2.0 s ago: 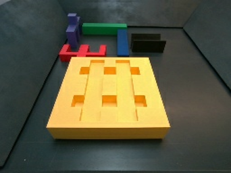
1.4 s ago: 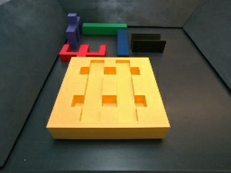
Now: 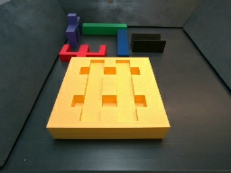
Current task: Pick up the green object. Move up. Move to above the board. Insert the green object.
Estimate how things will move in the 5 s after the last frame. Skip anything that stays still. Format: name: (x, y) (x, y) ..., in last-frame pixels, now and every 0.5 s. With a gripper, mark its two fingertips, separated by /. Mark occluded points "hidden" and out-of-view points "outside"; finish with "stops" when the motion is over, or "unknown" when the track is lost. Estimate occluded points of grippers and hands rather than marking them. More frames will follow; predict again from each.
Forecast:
green rectangular bar: (104, 29) (104, 29) (104, 29) (104, 29) (104, 29) (104, 29) (104, 29) (103, 29) (102, 29) (102, 21) (101, 0)
robot gripper: (110, 3)/(110, 1) (107, 9)/(107, 6) (105, 16)/(105, 12) (104, 22)/(105, 18) (105, 29)/(105, 24) (104, 33)/(104, 28) (103, 32)/(104, 28) (103, 31)/(103, 28) (102, 31)/(102, 28) (102, 23)/(102, 21) outside

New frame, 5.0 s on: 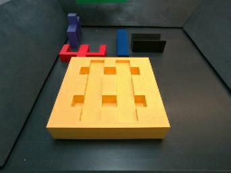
green rectangular bar: (101, 0) hidden hidden hidden hidden hidden (96, 1) (88, 22) (93, 52) (92, 69) (91, 78)
robot gripper: outside outside outside outside outside outside outside (101, 22)/(78, 22) (106, 51)/(84, 50) (103, 69)/(83, 68) (101, 77)/(82, 76)

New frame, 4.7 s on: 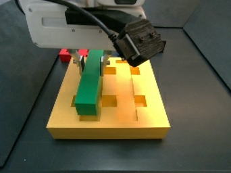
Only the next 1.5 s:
green rectangular bar: (92, 76) (91, 79) (91, 81) (94, 84)
robot gripper: (102, 76)/(82, 75) (101, 78)/(82, 77) (101, 80)/(81, 79) (103, 83)/(84, 83)

